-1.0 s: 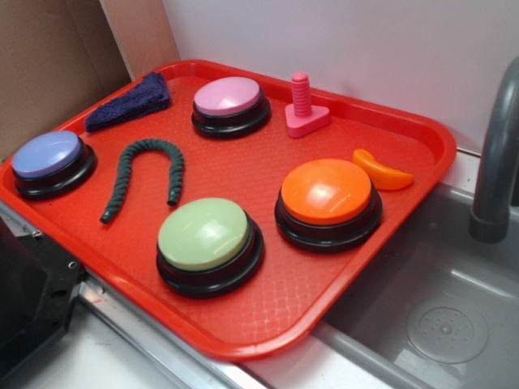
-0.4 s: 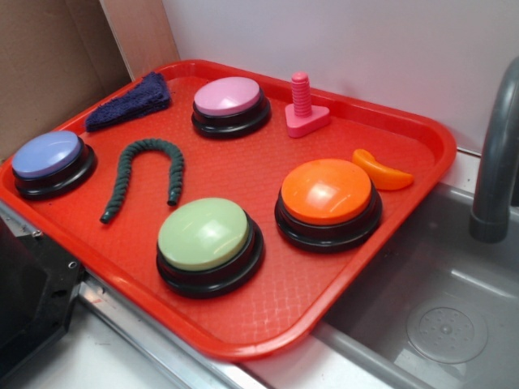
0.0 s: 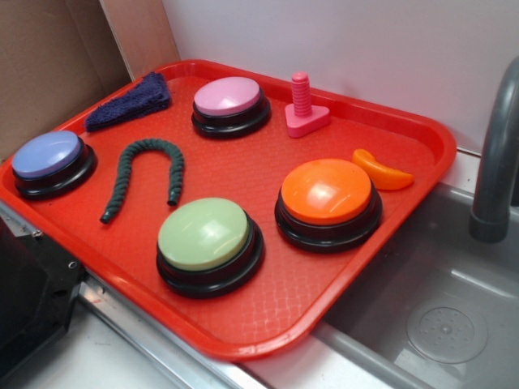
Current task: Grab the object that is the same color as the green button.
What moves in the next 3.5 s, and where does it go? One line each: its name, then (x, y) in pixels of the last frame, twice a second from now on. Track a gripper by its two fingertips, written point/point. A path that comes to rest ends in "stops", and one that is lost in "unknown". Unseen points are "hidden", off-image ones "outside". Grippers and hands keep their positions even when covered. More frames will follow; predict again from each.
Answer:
dark green rope: (144, 172) (144, 172) (144, 172) (144, 172) (144, 172) (145, 173) (137, 172) (118, 164)
black robot gripper: outside outside (123, 109)/(183, 113) (127, 142)/(183, 149) (139, 158)/(190, 161) (150, 165)/(191, 171) (143, 159)/(167, 167) (108, 137)/(123, 143)

